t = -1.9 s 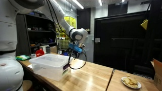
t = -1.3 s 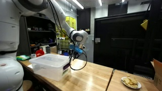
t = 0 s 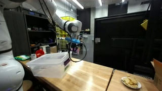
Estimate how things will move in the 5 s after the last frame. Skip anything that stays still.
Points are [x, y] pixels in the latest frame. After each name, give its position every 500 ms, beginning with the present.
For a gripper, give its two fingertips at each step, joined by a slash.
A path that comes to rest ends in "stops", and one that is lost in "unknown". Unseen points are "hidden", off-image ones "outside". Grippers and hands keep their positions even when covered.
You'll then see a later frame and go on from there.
clear plastic bin with purple latches: [50, 66] [51, 67] [51, 68] [52, 69] stops
gripper: [72, 54]/[69, 53] [73, 55]/[70, 54] [73, 55]/[70, 54] [73, 52]/[70, 51] [69, 50]/[66, 48] [68, 49]/[65, 47] [67, 49]/[64, 47] [63, 53]/[59, 51] [70, 54]/[63, 50] [71, 58]/[64, 53] [70, 62]/[64, 56]

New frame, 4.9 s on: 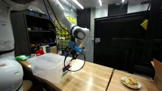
translucent plastic lid: [49, 61] [48, 61] [46, 61] [44, 60] [40, 60] [38, 60] [38, 61] stops
gripper: [70, 61]/[64, 56] [69, 62]/[64, 58] [67, 61]/[66, 60] [65, 60]/[65, 60] [61, 61]/[61, 61] [57, 64]/[57, 64] [60, 63]/[56, 61] [64, 58]/[56, 55] [68, 56]/[61, 54] [70, 56]/[63, 55] [74, 54]/[67, 54]

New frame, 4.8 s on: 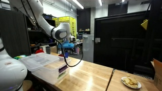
translucent plastic lid: [39, 61] [39, 61] [39, 61] [39, 61] [39, 61] [39, 61] [39, 61] [39, 61] [39, 61] [38, 61] [33, 61]
gripper: [73, 55]/[65, 55] [77, 54]/[70, 54] [83, 52]/[76, 51] [86, 53]/[79, 51] [89, 55]/[83, 51] [82, 58]/[76, 54] [75, 59]/[68, 57] [71, 59]/[64, 59] [69, 57]/[61, 59] [68, 56]/[60, 59] [61, 56]/[54, 60]

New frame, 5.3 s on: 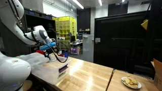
translucent plastic lid: [30, 60] [28, 62] [27, 63] hidden hidden hidden hidden hidden hidden hidden hidden
clear plastic bin with purple latches: [50, 69] [50, 69] [50, 69] [50, 69] [50, 69] [50, 69] [50, 69] [49, 69] [49, 68] [55, 64] [60, 63]
gripper: [59, 56]/[51, 60] [59, 55]/[52, 58] [62, 51]/[55, 54] [65, 53]/[57, 55] [65, 57]/[57, 58] [68, 59]/[60, 59] [70, 62]/[62, 61] [71, 64]/[64, 63] [70, 62]/[68, 61] [72, 60]/[71, 59] [74, 59]/[73, 58]

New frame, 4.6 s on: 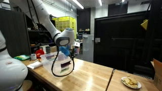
clear plastic bin with purple latches: [56, 64] [61, 63] [64, 63] stops
gripper: [72, 60]/[71, 59] [75, 59]/[74, 58] [79, 58]/[79, 57] [80, 60]/[78, 57] [78, 59]/[74, 56] [74, 58]/[67, 57] [66, 56]/[59, 57] [57, 57]/[50, 59] [49, 60]/[41, 62] stops

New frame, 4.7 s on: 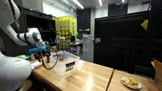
gripper: [49, 60]/[41, 62] [49, 60]/[41, 62] [44, 57]/[36, 60] [34, 52]/[25, 56] [32, 49]/[23, 53] [32, 49]/[23, 53] [32, 49]/[23, 53] [33, 48]/[25, 52] [35, 46]/[27, 49] [37, 42]/[29, 45] [38, 40]/[31, 44]

